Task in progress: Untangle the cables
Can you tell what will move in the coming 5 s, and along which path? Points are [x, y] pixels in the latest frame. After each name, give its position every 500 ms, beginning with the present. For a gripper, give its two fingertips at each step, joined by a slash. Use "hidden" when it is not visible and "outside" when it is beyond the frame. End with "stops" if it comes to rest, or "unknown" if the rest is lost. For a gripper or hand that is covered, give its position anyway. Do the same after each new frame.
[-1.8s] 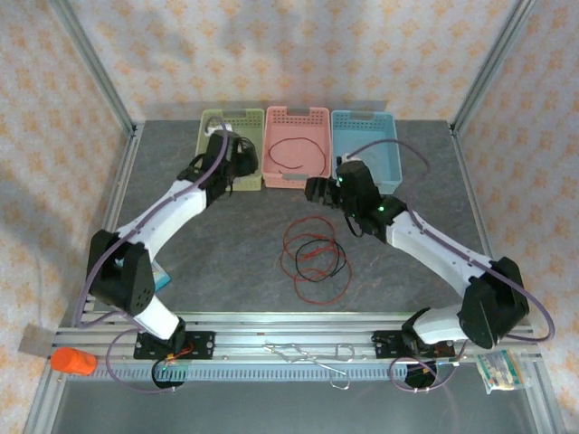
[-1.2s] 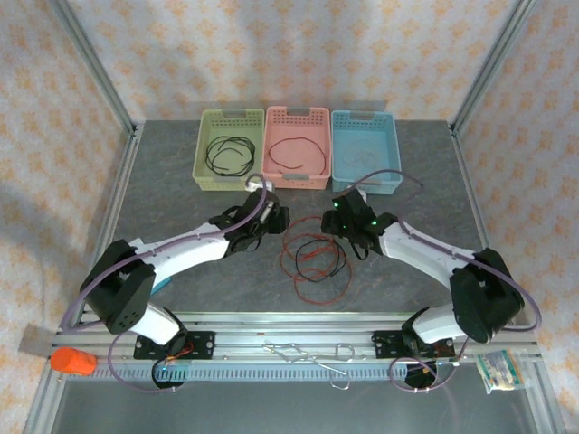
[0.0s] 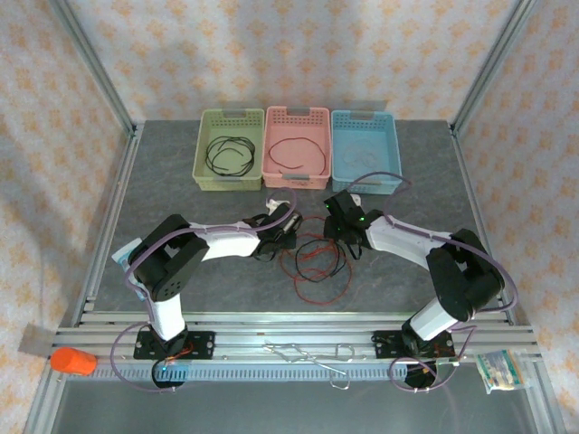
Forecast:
red cable: [309, 240] [308, 233] [306, 226] [302, 214] [299, 205] [299, 201] [301, 201] [306, 189] [310, 172] [312, 143] [307, 143]
red cable: [322, 270] [322, 270] [319, 269] [310, 264] [303, 261] stops
red cable: [307, 257] [307, 257] [306, 256] [302, 252] [300, 249] stops
black cable: [320, 259] [320, 258] [319, 256] [312, 249] [308, 244] [308, 243] [305, 242] [302, 245] stops
robot's left gripper: [281, 233]/[289, 234] [283, 231]/[283, 232] [280, 213]/[281, 213] [278, 200]/[278, 200] [278, 187]/[278, 187] [280, 185]/[281, 185] [280, 188]/[280, 188] [271, 190]/[286, 191] [268, 189]/[297, 191] [255, 170]/[285, 167] [258, 153]/[287, 148]
robot's right gripper: [332, 228]/[346, 230] [333, 218]/[348, 220] [339, 205]/[354, 208] [334, 201]/[350, 203] [306, 211]/[330, 212] [304, 206]/[323, 211] [308, 200]/[314, 201] [321, 186]/[321, 186] [329, 163]/[329, 163] [332, 132]/[332, 132] [324, 122]/[324, 122]

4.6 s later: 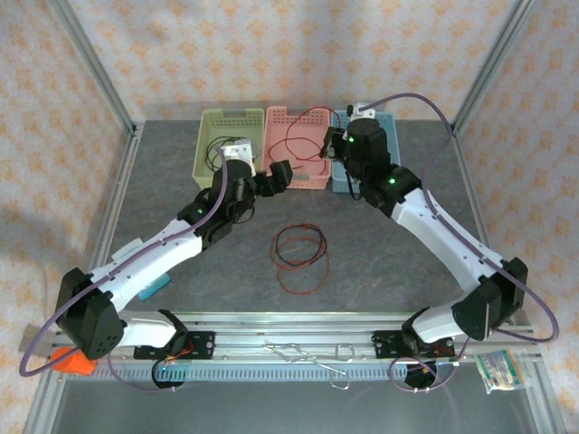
red cable: [312, 137] [306, 145] [300, 153] [295, 160] stops
robot's left gripper: [255, 166]/[285, 162] [259, 150]/[288, 145] [253, 148]/[279, 140] [252, 168]/[278, 161] [261, 173]/[287, 168] [268, 196]/[293, 194] [260, 230]/[283, 228] [263, 261]/[282, 261] [261, 260]/[280, 259] [261, 259]/[279, 258] [266, 253]/[285, 252]
robot's right gripper: [332, 130]/[332, 130] [320, 120]/[320, 120] [303, 124]/[303, 124] [300, 144]/[309, 146] [304, 144]/[315, 147] [319, 162]/[329, 164] [325, 219]/[335, 219] [325, 255]/[334, 255] [327, 262]/[335, 262] [325, 263]/[332, 263] [328, 262]/[328, 262]

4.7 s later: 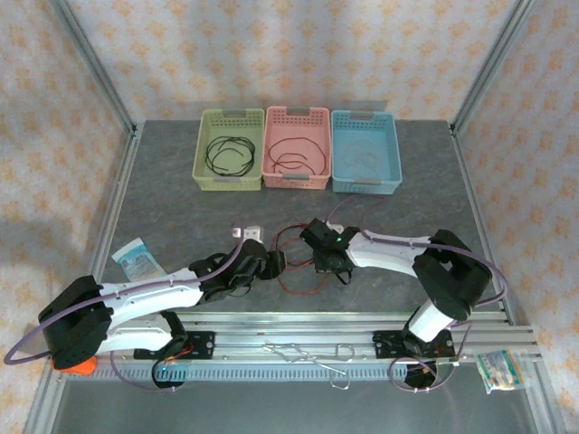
red cable: [301, 259] [306, 242] [310, 225] [314, 205] [317, 183] [317, 175] [316, 178] [316, 180] [322, 180] [344, 168] [332, 160]
black cable: [301, 246] [308, 233] [314, 221] [316, 208] [311, 194] [309, 191] [309, 197] [308, 202] [308, 204] [300, 220] [298, 223]
robot's left gripper: [263, 257]/[281, 256] [270, 246]/[288, 245] [263, 226]/[288, 224] [263, 213]/[291, 212] [259, 190]/[288, 188] [258, 183]/[285, 182] [285, 187]/[306, 194] [295, 188]/[306, 193] [294, 203]/[296, 204] [292, 215]/[292, 215] [282, 217]/[296, 220]
robot's right gripper: [326, 263]/[331, 263] [331, 254]/[331, 254] [330, 219]/[330, 219] [330, 184]/[330, 184] [336, 162]/[336, 162] [338, 154]/[338, 154] [335, 157]/[335, 157] [338, 158]/[338, 158] [349, 157]/[349, 157] [377, 152]/[377, 152] [388, 145]/[388, 145]

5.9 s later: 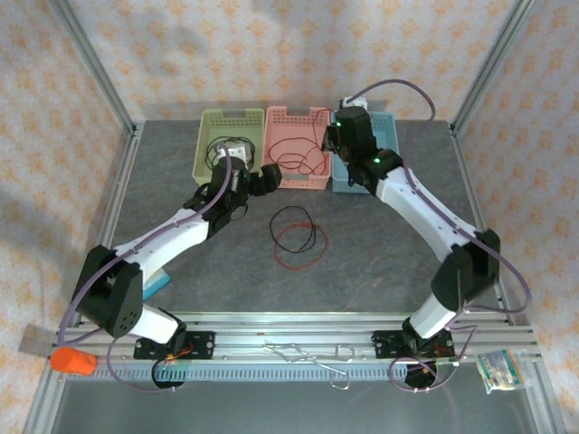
red cable: [312, 146] [298, 137] [298, 146] stops
robot's left gripper: [249, 173]/[275, 168] [253, 156]/[279, 149] [253, 164]/[279, 158] [253, 187]/[277, 183] [266, 211]/[287, 211] [273, 236]/[287, 238] [280, 228]/[292, 231] [267, 225]/[283, 226] [262, 224]/[276, 224] [266, 223]/[273, 223] [277, 214]/[277, 214]
robot's right gripper: [338, 127]/[338, 127] [307, 105]/[307, 105] [301, 122]/[311, 124] [304, 126]/[317, 128] [309, 155]/[321, 156] [335, 213]/[345, 214] [339, 231]/[348, 232] [338, 231]/[347, 233] [325, 223]/[333, 224] [325, 223]/[333, 224] [330, 213]/[338, 214]

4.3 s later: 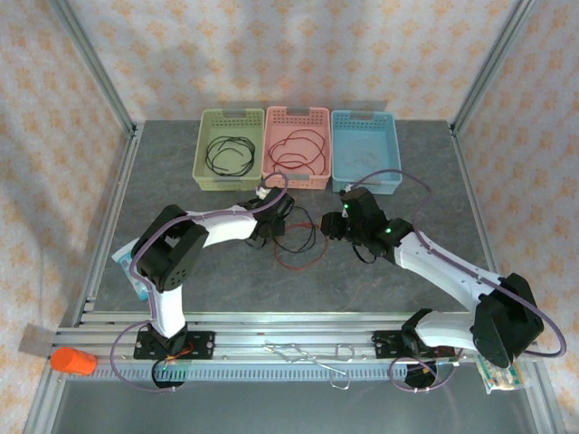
black cable: [293, 230] [293, 230] [289, 218] [274, 196] [260, 177] [245, 164] [235, 149] [231, 141] [231, 144] [229, 157] [229, 157]
robot's left gripper: [264, 223]/[276, 223] [271, 222]/[271, 222] [273, 205]/[273, 205] [265, 190]/[266, 190] [232, 169]/[233, 169] [223, 158]/[223, 158] [214, 139]/[214, 139] [212, 131]/[212, 131] [223, 131]/[225, 130] [214, 135]/[229, 128] [226, 146]/[248, 141]
robot's right gripper: [325, 223]/[333, 224] [327, 220]/[334, 221] [336, 206]/[344, 208] [334, 196]/[343, 197] [307, 178]/[319, 179] [276, 163]/[295, 165] [256, 140]/[277, 142] [243, 126]/[265, 129] [248, 136]/[270, 139] [262, 145]/[285, 148] [282, 168]/[305, 169]

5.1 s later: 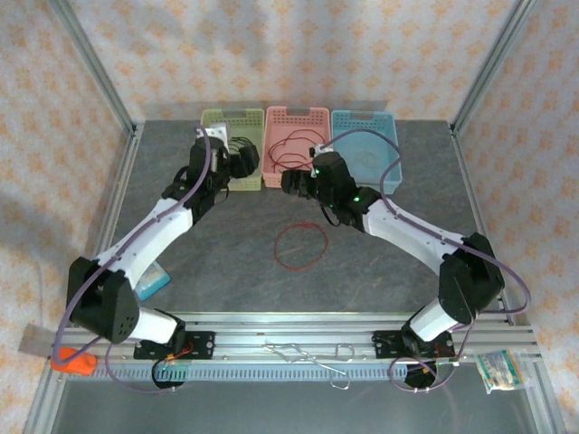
red cable: [300, 246] [300, 246] [300, 246] [300, 246] [300, 246] [300, 246] [300, 246] [300, 245] [302, 231] [310, 200] [317, 168]
robot's left gripper: [229, 152]/[251, 149] [241, 190]/[268, 190] [259, 225]/[280, 227] [265, 239]/[283, 241] [266, 238]/[284, 241] [265, 238]/[284, 240] [265, 236]/[284, 238] [264, 232]/[283, 234] [260, 219]/[280, 220] [257, 210]/[277, 210] [246, 187]/[266, 185]
robot's right gripper: [287, 176]/[310, 177] [310, 206]/[330, 208] [327, 230]/[342, 233] [329, 235]/[342, 238] [322, 240]/[333, 242] [324, 243]/[333, 244] [325, 243]/[330, 243] [327, 242]/[327, 242] [327, 224]/[327, 224] [330, 198]/[330, 198] [338, 168]/[338, 168]

